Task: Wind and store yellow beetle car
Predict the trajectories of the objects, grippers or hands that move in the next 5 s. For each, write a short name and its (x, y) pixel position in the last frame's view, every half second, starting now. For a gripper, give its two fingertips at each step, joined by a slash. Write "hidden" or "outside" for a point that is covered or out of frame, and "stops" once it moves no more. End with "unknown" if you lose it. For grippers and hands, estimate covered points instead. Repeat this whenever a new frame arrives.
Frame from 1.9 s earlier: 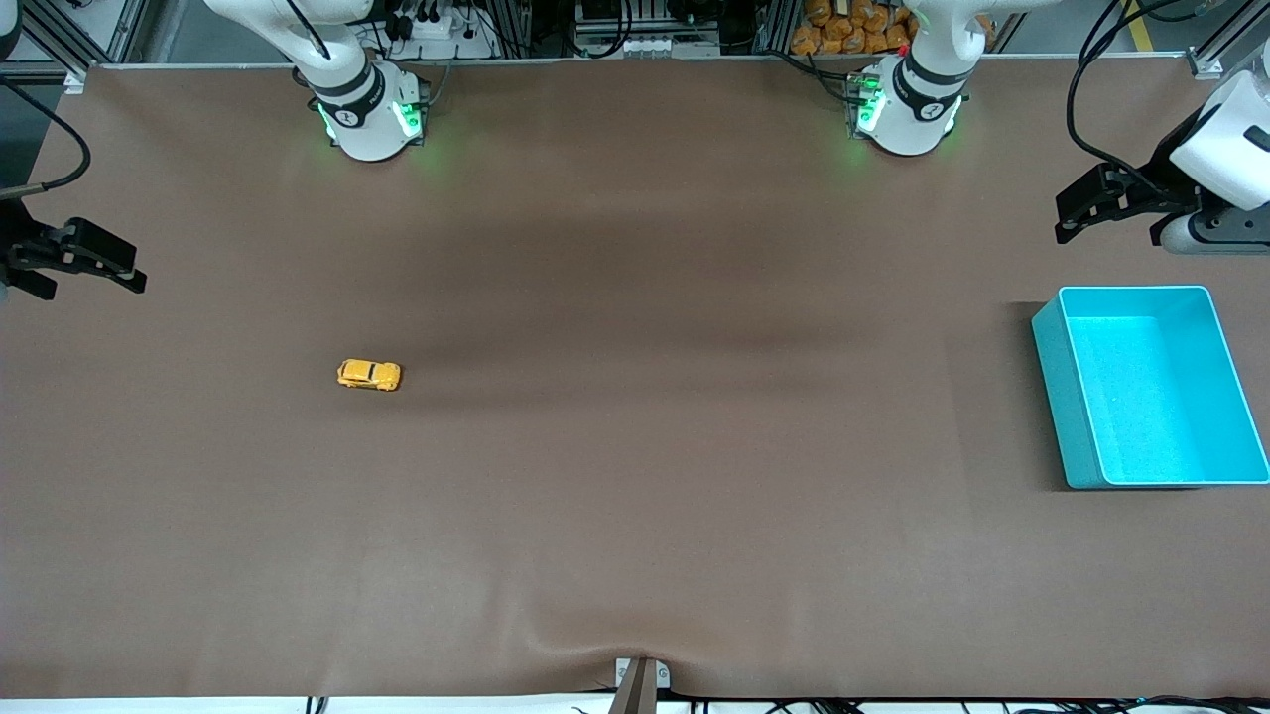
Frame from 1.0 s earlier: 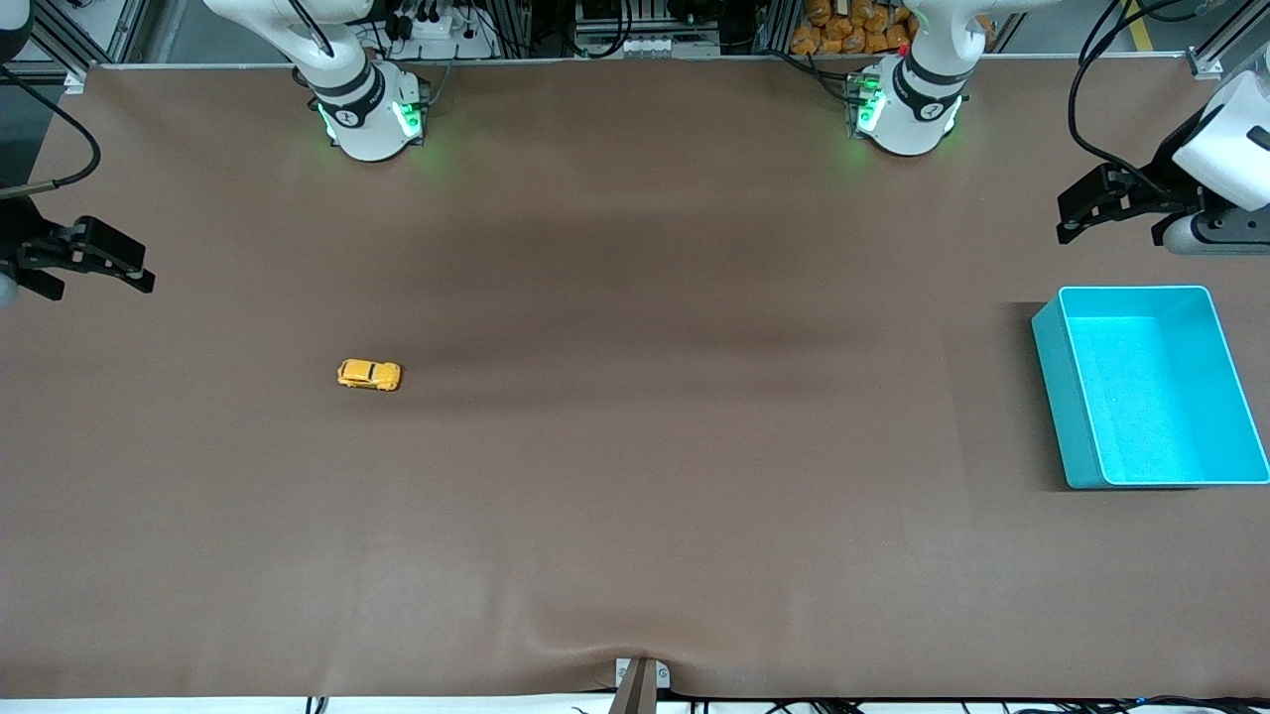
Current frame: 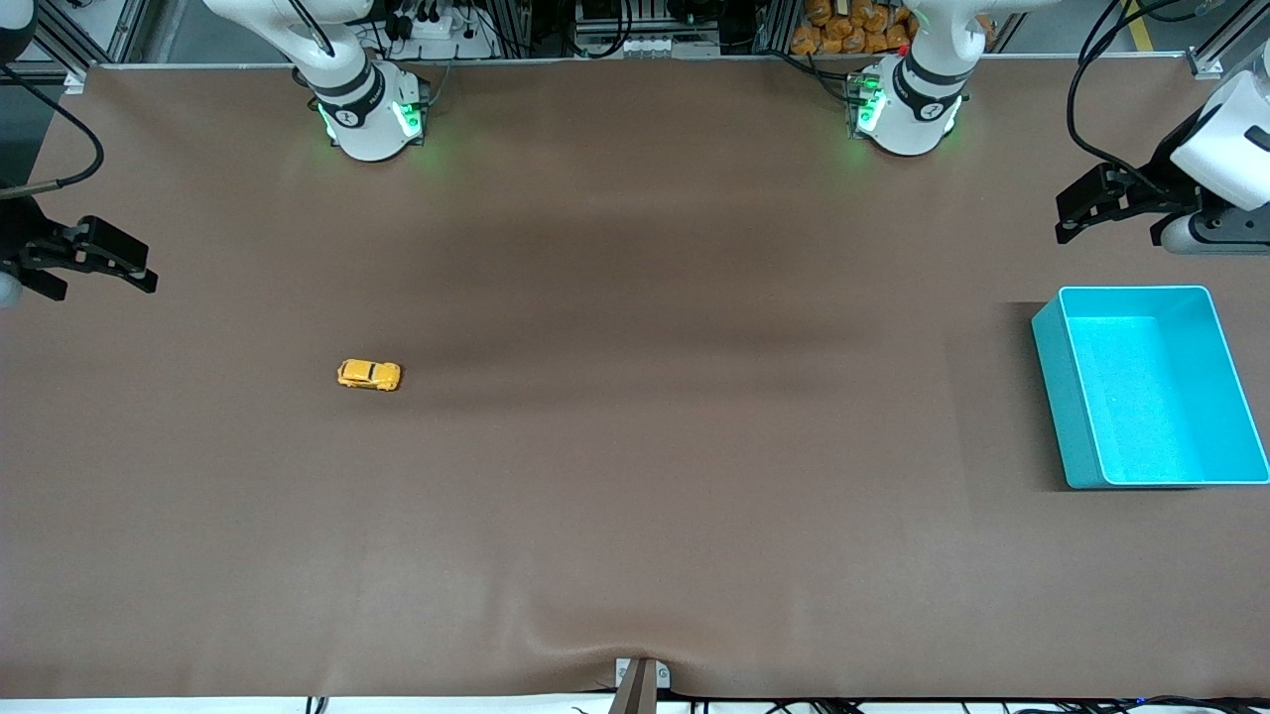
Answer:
robot's right gripper: (67, 292)/(151, 285) (73, 294)/(156, 286) (77, 294)/(161, 286) (73, 295)/(158, 286) (69, 295)/(153, 287) (110, 326)/(189, 313) (188, 368)/(257, 350) (243, 391)/(300, 360) (275, 406)/(311, 359) (297, 400)/(321, 350) (340, 392)/(357, 343)

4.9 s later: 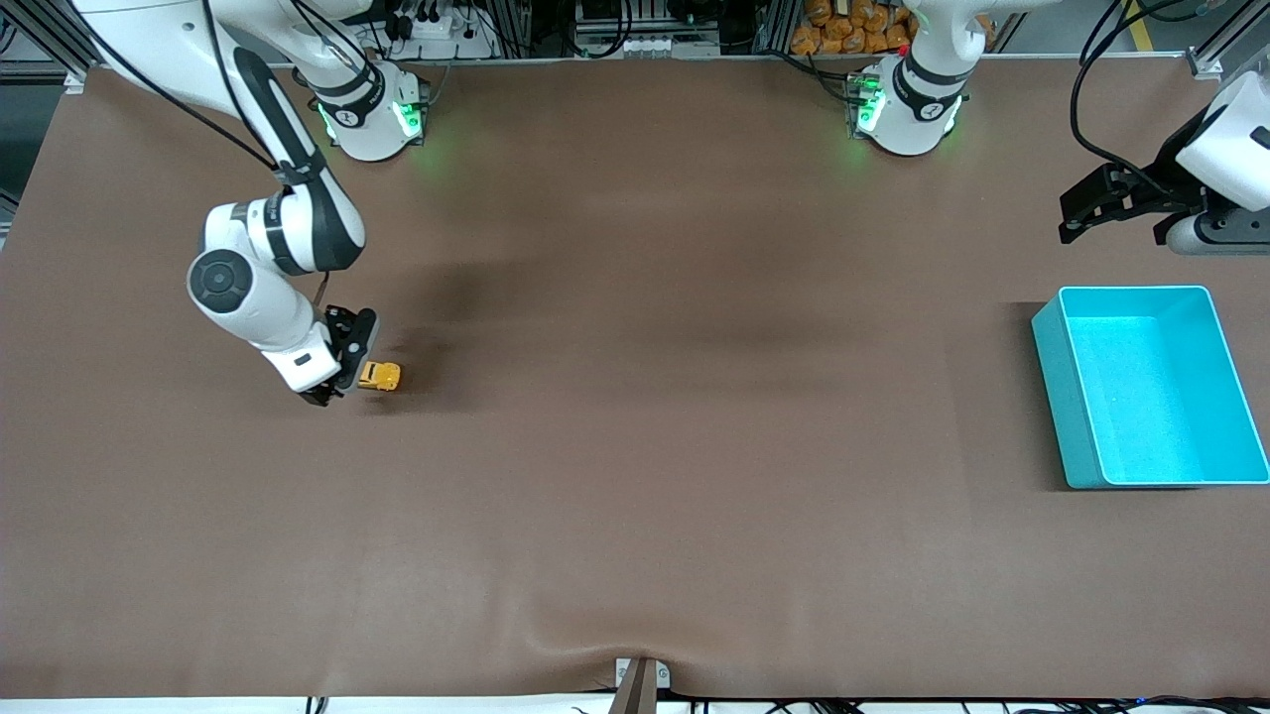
yellow beetle toy car: (369, 375) (369, 375) (369, 375) (369, 375) (363, 375) (350, 375) (322, 375) (309, 375) stops
robot's right gripper: (335, 394)/(354, 345) (350, 393)/(365, 344) (356, 391)/(368, 348) (361, 384)/(368, 362) (355, 384)/(362, 362) (344, 385)/(350, 362) (307, 385)/(313, 362) stops

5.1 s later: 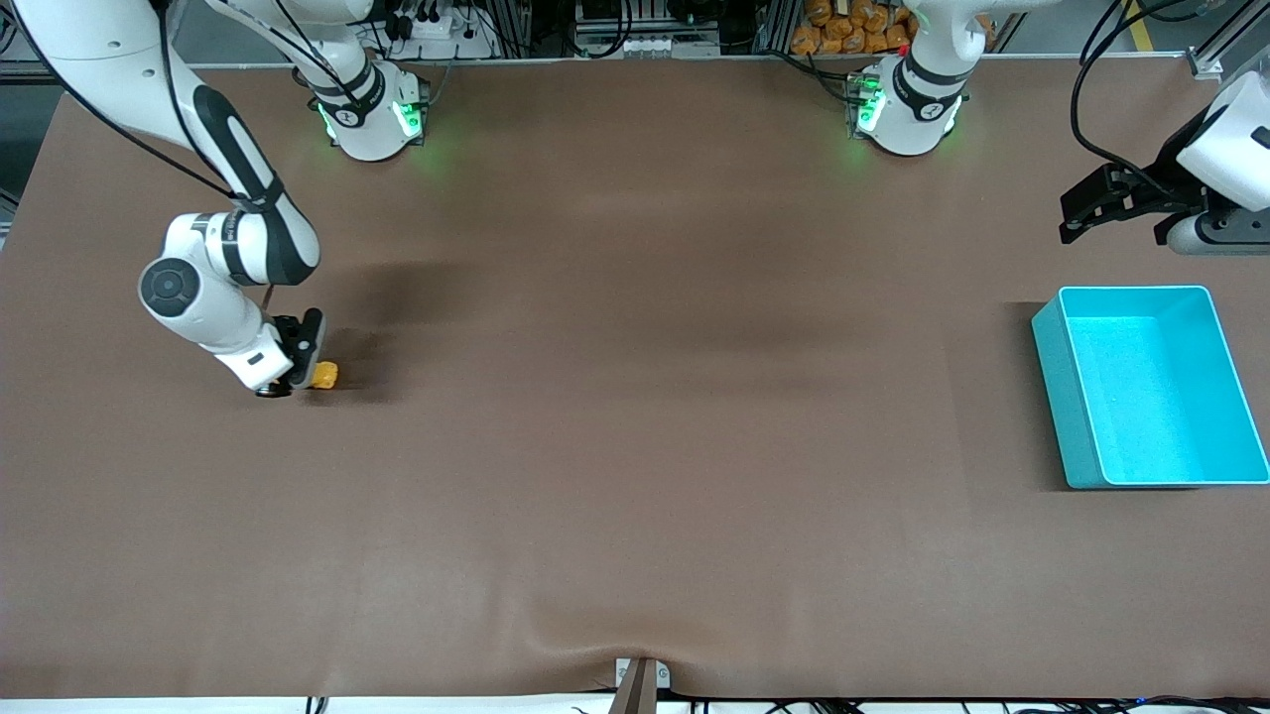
yellow beetle toy car: (308, 375) (298, 375) (309, 376) (427, 387) (603, 398) (745, 400) (887, 401) (969, 403) stops
robot's right gripper: (296, 385)/(302, 362) (293, 385)/(299, 363) (291, 389)/(300, 358) (278, 396)/(293, 349) (275, 396)/(289, 349) (179, 387)/(199, 341) (173, 397)/(192, 348) (126, 412)/(149, 356) (98, 414)/(129, 355) (71, 398)/(125, 342) (47, 379)/(116, 336)

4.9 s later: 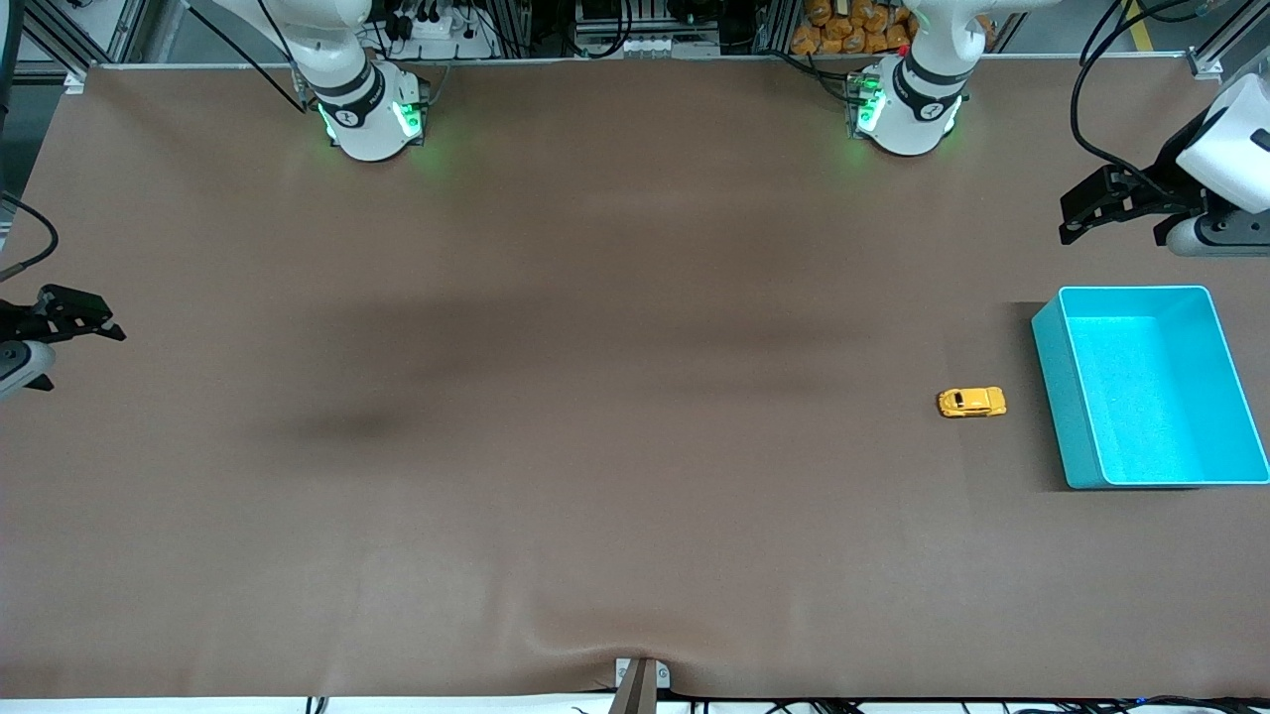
robot's left gripper: (1066, 237)/(1152, 238) (1067, 237)/(1153, 238) (1067, 237)/(1153, 238) (1040, 303)/(1118, 304) (1031, 329)/(1104, 327) (1008, 361)/(1073, 346) (981, 384)/(1038, 359) (982, 385)/(1037, 359) (975, 388)/(1029, 360) (988, 412)/(1024, 369) (990, 436)/(1007, 387)
robot's right gripper: (50, 381)/(117, 335) (38, 356)/(115, 322) (32, 346)/(114, 323) (60, 347)/(146, 330) (53, 311)/(142, 301) (27, 298)/(118, 291) (29, 299)/(119, 293) (27, 299)/(117, 293) (31, 300)/(122, 294) stops

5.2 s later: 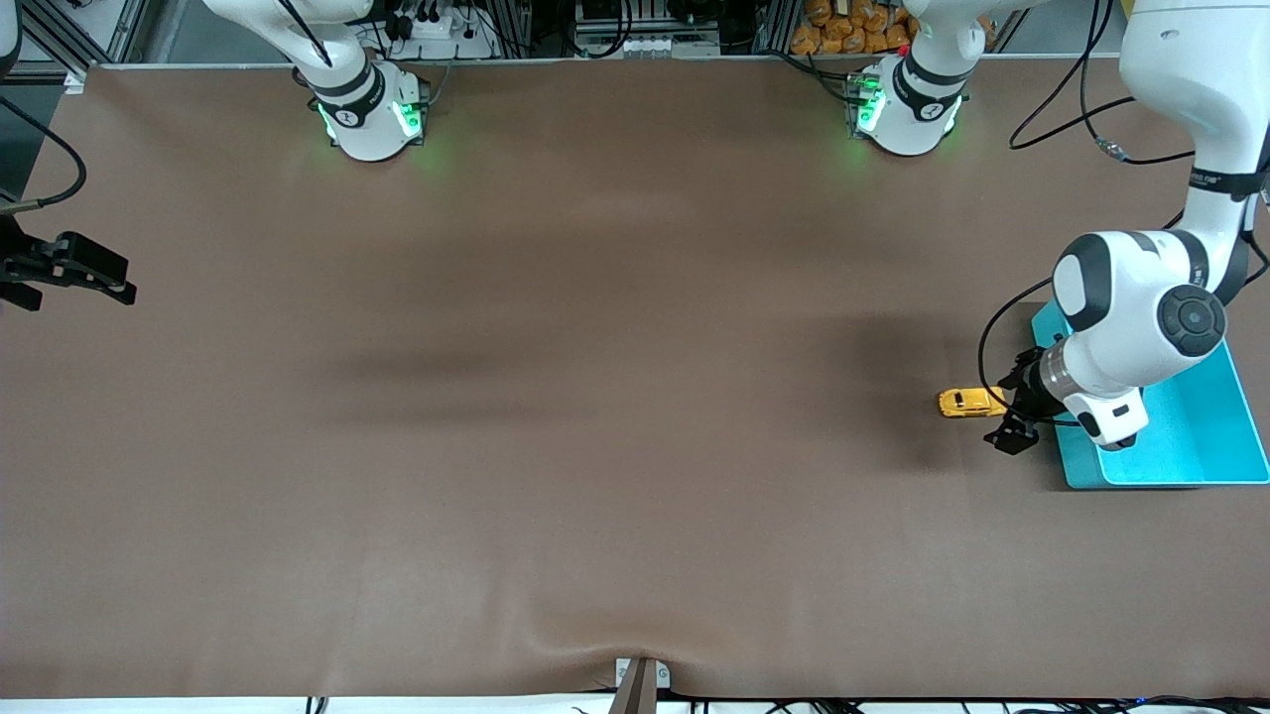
yellow beetle toy car: (970, 403) (970, 403) (970, 403) (970, 403) (970, 404) (967, 406) (996, 391) (1073, 386) (1151, 381) (1148, 388) (1145, 395)
robot's left gripper: (989, 439)/(1000, 389) (979, 437)/(985, 387) (986, 430)/(986, 381) (975, 428)/(975, 380) (970, 423)/(969, 392) (967, 423)/(968, 398) (997, 407)/(1006, 382) (1070, 403)/(1085, 381) (1140, 391)/(1163, 377) (1159, 397)/(1186, 392) (1140, 400)/(1167, 399)

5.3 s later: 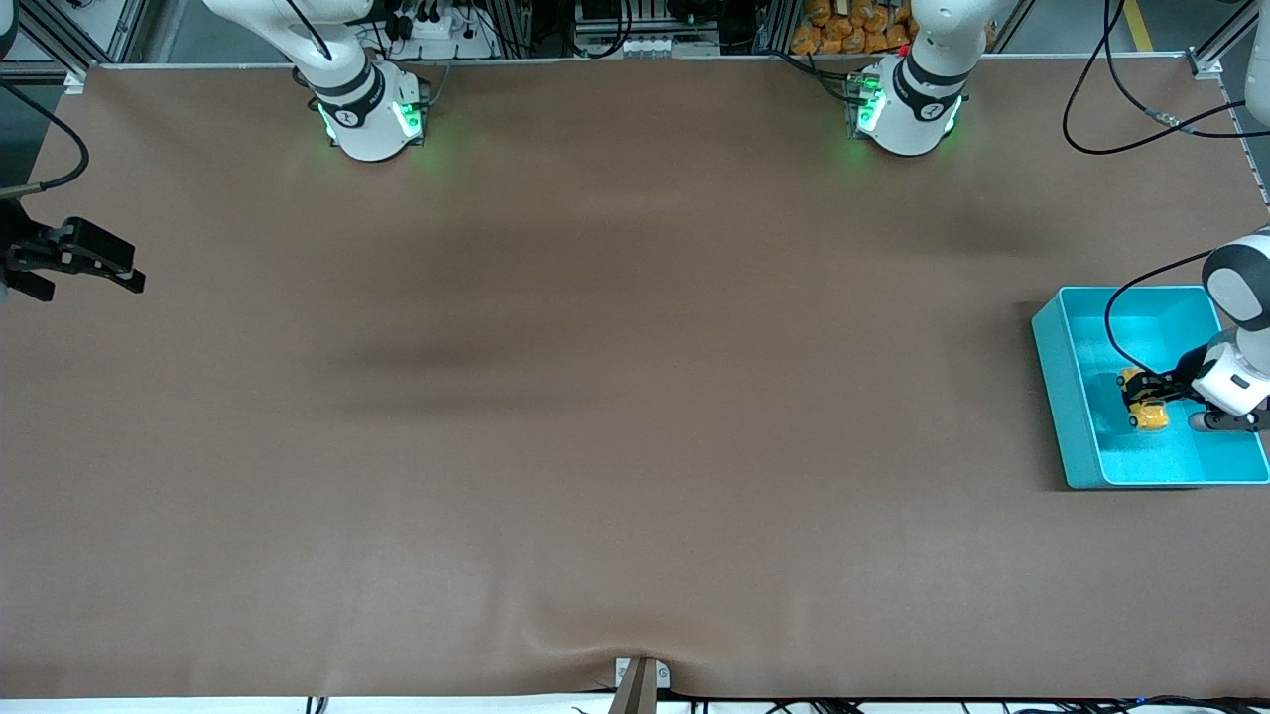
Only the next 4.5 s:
yellow beetle toy car: (1143, 399) (1129, 405) (1117, 411) stops
robot's left gripper: (1127, 402)/(1153, 401) (1116, 407)/(1143, 408) (1117, 411)/(1175, 412) (1111, 381)/(1179, 377) (1070, 335)/(1145, 328) (1071, 275)/(1151, 267) (1081, 217)/(1166, 210) stops

